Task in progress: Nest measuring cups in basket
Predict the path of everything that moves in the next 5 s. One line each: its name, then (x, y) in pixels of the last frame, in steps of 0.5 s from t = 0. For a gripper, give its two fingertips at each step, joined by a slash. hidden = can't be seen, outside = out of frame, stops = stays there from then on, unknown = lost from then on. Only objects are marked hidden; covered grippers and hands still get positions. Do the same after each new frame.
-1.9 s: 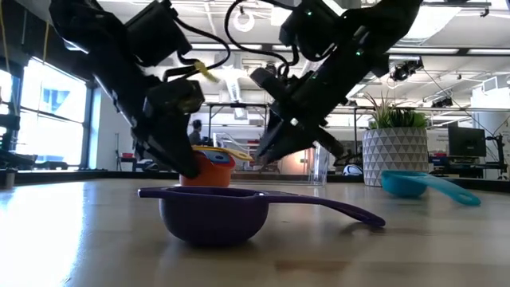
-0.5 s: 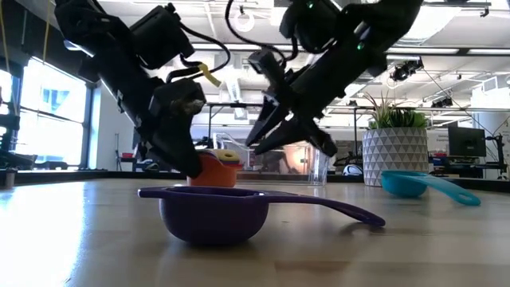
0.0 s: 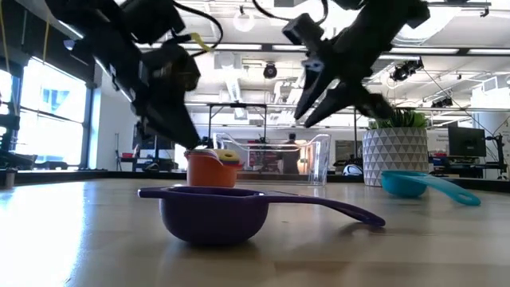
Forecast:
green measuring cup: hidden hidden hidden hidden hidden hidden hidden hidden (367, 139) (328, 171) (328, 172)
robot's left gripper: (195, 148)/(197, 143) (192, 80)/(192, 74) (186, 64)/(185, 58) (185, 69)/(185, 64) (187, 72)/(187, 67) (188, 74)/(189, 69) (188, 74)/(189, 70) (188, 74)/(189, 70) (185, 74)/(187, 68) (181, 71)/(184, 64) (181, 72)/(184, 64)
robot's right gripper: (297, 121)/(304, 128) (390, 93)/(404, 102) outside outside outside outside outside outside (379, 138)/(379, 138) (347, 174)/(347, 174) (347, 175)/(346, 175)

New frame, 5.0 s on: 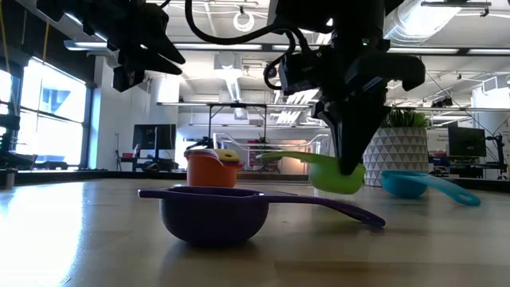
green measuring cup: (328, 172) (328, 178) (328, 183) stops
robot's left gripper: (181, 72)/(184, 64) (182, 72)/(184, 65) (183, 71)/(183, 64) (181, 69)/(180, 61) (194, 68)/(193, 62) (215, 60)/(215, 53) (257, 69)/(258, 61) (292, 95)/(295, 88) (312, 125)/(317, 118) (306, 141)/(311, 135) (311, 122)/(316, 117)
robot's right gripper: (347, 175)/(346, 175) (347, 169)/(344, 170) (321, 102)/(322, 105) (302, 23)/(308, 27) (316, 9)/(323, 13) (316, 12)/(321, 15) (325, 6)/(330, 8) (325, 11)/(330, 13) stops

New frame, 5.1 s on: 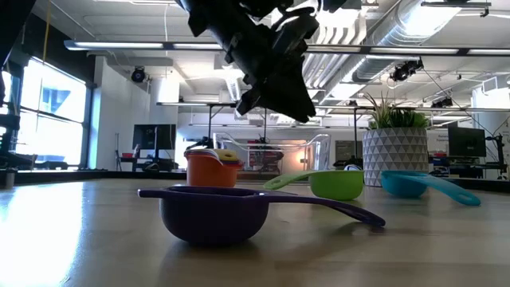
green measuring cup: (328, 183) (328, 183) (328, 183) (329, 183) (324, 182) (320, 182) (315, 159) (285, 114) (233, 69) (196, 53) (171, 78)
robot's left gripper: (307, 121)/(312, 116) (306, 151)/(311, 147) (308, 160)/(313, 156) (309, 174)/(315, 171) (309, 182)/(314, 179) (311, 181)/(312, 181) (309, 161)/(309, 161) (281, 120)/(281, 120) (231, 76)/(231, 76) (193, 60)/(193, 59) (168, 81)/(169, 81)
robot's right gripper: (325, 12)/(330, 14) (325, 12)/(330, 14) (325, 12)/(330, 14) (325, 12)/(330, 14) (325, 12)/(330, 14) (325, 12)/(330, 14) (325, 12)/(329, 14) (325, 15)/(330, 16) (325, 22)/(329, 23) (328, 33)/(332, 33) (332, 41)/(337, 42)

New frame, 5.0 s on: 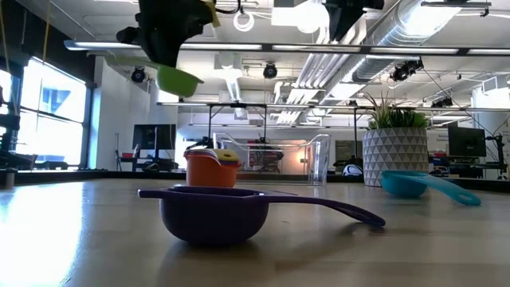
green measuring cup: (171, 78) (190, 93) (206, 108) (213, 125) (211, 134) (212, 137) (213, 137) (212, 144) (211, 151) (210, 155) (211, 155)
robot's left gripper: (168, 81)/(169, 81) (195, 95)/(196, 95) (192, 109)/(193, 109) (208, 132)/(209, 131) (196, 134)/(197, 134) (196, 139)/(198, 138) (197, 140)/(199, 139) (201, 140)/(203, 139) (196, 142)/(202, 140) (184, 145)/(194, 144) (172, 147)/(182, 147)

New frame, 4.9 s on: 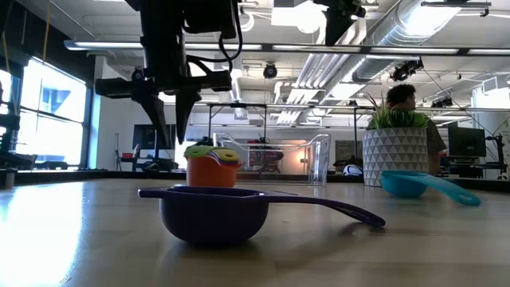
green measuring cup: (210, 155) (215, 155) (219, 156) stops
teal measuring cup: (416, 185) (416, 185) (416, 185) (416, 185) (416, 185) (416, 185) (416, 185) (416, 185) (416, 185) (409, 181) (320, 111)
robot's left gripper: (168, 145)/(178, 144) (190, 166)/(200, 165) (200, 162)/(210, 160) (179, 113)/(188, 110) (172, 52)/(175, 47) (148, 42)/(148, 38) (148, 44)/(149, 40) (152, 50)/(153, 46) stops
robot's right gripper: (327, 47)/(330, 47) (328, 47)/(330, 47) (328, 47)/(331, 47) (333, 43)/(336, 46) (327, 23)/(333, 26) (362, 39)/(370, 41) (381, 99)/(389, 100) (393, 151)/(405, 149) (390, 180)/(400, 178) (389, 177)/(390, 177) (310, 102)/(310, 103)

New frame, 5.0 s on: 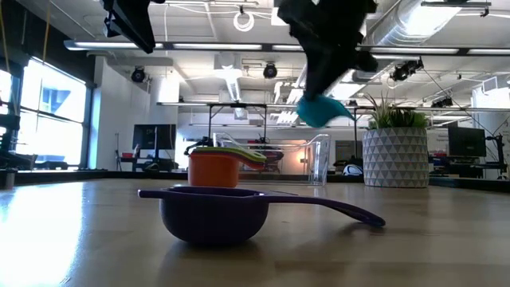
teal measuring cup: (320, 111) (273, 57) (257, 42) (239, 44) (225, 75) (224, 114) (225, 136) (223, 147) (222, 152) stops
robot's right gripper: (310, 102)/(310, 103) (269, 47)/(269, 47) (249, 26)/(249, 26) (235, 25)/(235, 25) (217, 65)/(217, 65) (219, 107)/(219, 107) (221, 125)/(221, 125) (219, 124)/(221, 126) (240, 132)/(243, 133) (260, 151)/(263, 152) (252, 149)/(256, 150)

